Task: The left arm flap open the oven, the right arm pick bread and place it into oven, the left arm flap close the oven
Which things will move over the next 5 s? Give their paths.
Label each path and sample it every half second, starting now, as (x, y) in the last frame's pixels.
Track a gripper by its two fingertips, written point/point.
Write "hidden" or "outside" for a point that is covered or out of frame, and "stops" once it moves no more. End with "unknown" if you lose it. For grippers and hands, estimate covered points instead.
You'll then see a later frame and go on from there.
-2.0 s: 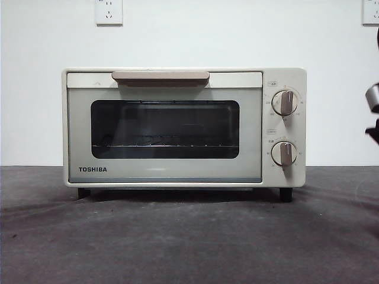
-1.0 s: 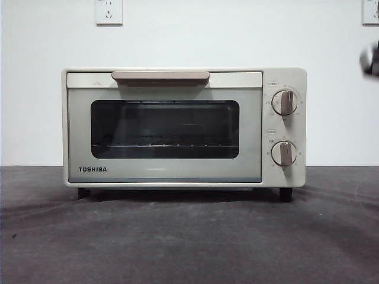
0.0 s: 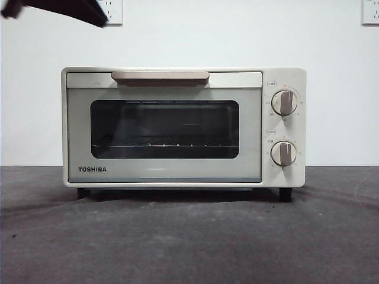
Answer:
oven door with glass window: (165, 127) (165, 127) (165, 127) (164, 127) (162, 128) (159, 136) (156, 157) (155, 183) (154, 199) stops
golden bread: hidden hidden hidden hidden hidden hidden hidden hidden hidden (268, 44) (207, 107)
left gripper: (102, 27)/(107, 20) (142, 52)/(147, 47) (155, 71)/(160, 66) (154, 75)/(159, 71) (151, 84)/(157, 80) (148, 114)/(154, 109) (134, 144)/(142, 140) outside outside outside outside
right gripper: outside outside outside outside outside outside outside outside outside (253, 28)/(267, 38) (204, 90)/(215, 99)

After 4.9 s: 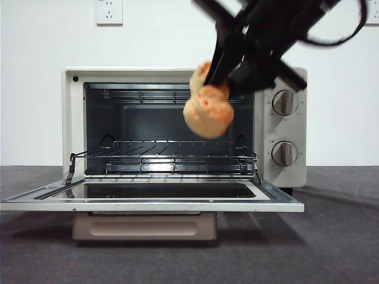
oven door with glass window: (154, 199) (154, 199) (154, 199) (154, 199) (154, 199) (154, 199) (154, 199) (154, 199) (154, 199) (154, 188) (159, 140)
golden bread: (208, 102) (202, 124) (202, 125) (207, 133) (208, 135) (208, 135) (208, 135) (208, 135) (208, 135) (209, 134) (208, 127)
left gripper: outside outside outside outside outside outside outside (32, 85)/(37, 80) outside (12, 223)/(17, 218) (49, 165)/(53, 160)
right gripper: (204, 85)/(216, 94) (201, 111)/(211, 119) (201, 112)/(212, 121) (183, 109)/(217, 130) (189, 85)/(231, 113) (222, 23)/(268, 51) outside outside outside outside outside

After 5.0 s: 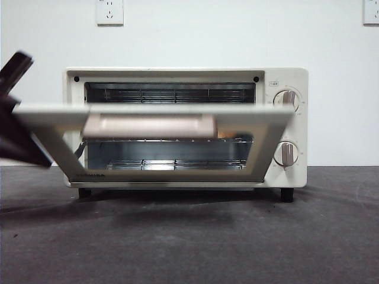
oven door with glass window: (159, 140) (165, 127) stops
left gripper: (48, 167)/(52, 163) (79, 106)/(81, 101) (74, 58)/(76, 54) outside outside outside outside outside outside outside outside

